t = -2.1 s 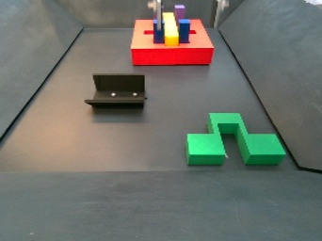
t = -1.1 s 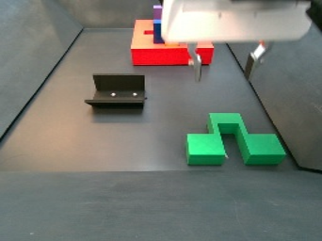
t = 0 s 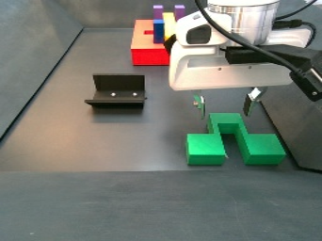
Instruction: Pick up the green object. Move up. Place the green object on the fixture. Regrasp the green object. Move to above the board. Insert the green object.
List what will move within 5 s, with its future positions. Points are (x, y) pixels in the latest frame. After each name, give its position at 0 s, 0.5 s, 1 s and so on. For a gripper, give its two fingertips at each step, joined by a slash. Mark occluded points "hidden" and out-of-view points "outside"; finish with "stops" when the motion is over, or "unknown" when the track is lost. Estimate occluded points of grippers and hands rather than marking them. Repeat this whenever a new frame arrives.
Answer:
green arch-shaped block: (233, 141) (233, 141) (233, 141) (233, 141) (235, 140) (237, 137) (239, 134) (239, 129) (239, 121) (225, 105) (197, 75)
gripper: (201, 115)/(243, 114) (202, 117)/(244, 116) (204, 120)/(245, 118) (204, 124)/(244, 122) (214, 125)/(232, 124) (217, 123)/(235, 122) (217, 121)/(235, 120) (214, 120)/(231, 119) (220, 104)/(239, 103) (205, 95)/(224, 94) (178, 59)/(197, 57)

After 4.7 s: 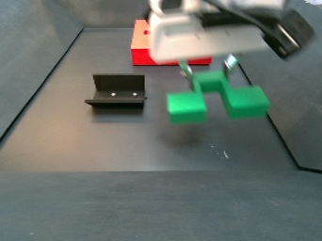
green arch-shaped block: (216, 98) (185, 60) (155, 26) (144, 28) (133, 35) (121, 48) (111, 60) (104, 69) (104, 75) (108, 81) (110, 83)
gripper: (195, 83)/(213, 81) (169, 46)/(188, 44) (146, 8)/(167, 8) (135, 2)/(155, 4) (129, 15)/(148, 16) (115, 27)/(133, 28) (105, 40)/(122, 42) (97, 49)/(114, 51) (99, 55)/(115, 56) (103, 60)/(119, 61) (105, 62)/(121, 64)

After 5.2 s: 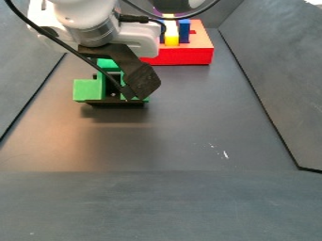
gripper: (94, 60)/(129, 63) (78, 41)/(117, 48) (67, 33)/(108, 40) (63, 35)/(103, 39) (66, 29)/(108, 29) (83, 28)/(124, 28) (82, 27)/(123, 31) (81, 31)/(121, 35) (86, 44)/(125, 47) (90, 53)/(127, 54) (94, 58)/(130, 59)

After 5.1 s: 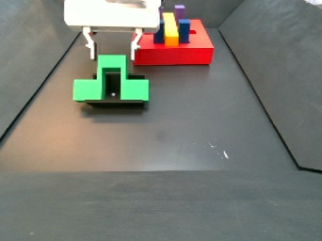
green arch-shaped block: (111, 83) (111, 83) (111, 83) (111, 83) (112, 82) (114, 82) (114, 80) (108, 59) (99, 5) hidden hidden
gripper: (94, 60)/(131, 61) (92, 66)/(128, 67) (93, 70)/(129, 70) (95, 72)/(130, 72) (105, 71)/(121, 71) (106, 71)/(122, 71) (106, 70)/(122, 70) (100, 49)/(118, 48) outside outside outside

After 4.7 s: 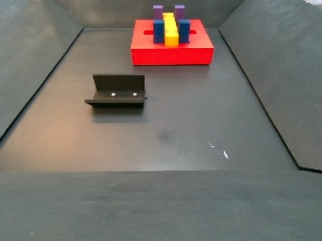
green arch-shaped block: hidden hidden hidden hidden (163, 0) (163, 0) (164, 2) (164, 4) (165, 5) (167, 6) (168, 8)

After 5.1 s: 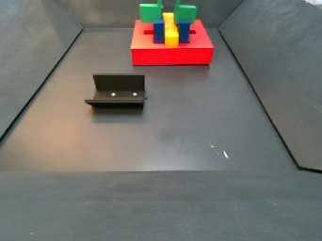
green arch-shaped block: (169, 8) (171, 10) (173, 11) (172, 13) (170, 16) (170, 18) (170, 19) (171, 20) (171, 21) (170, 25) (170, 30)
gripper: outside outside outside/(179, 0) (164, 1)/(176, 2) (163, 5)/(176, 6) (163, 6)/(175, 7) (162, 9)/(175, 10) (163, 10)/(175, 10) (164, 10)/(176, 11) (163, 16)/(175, 16) (162, 24)/(174, 25)

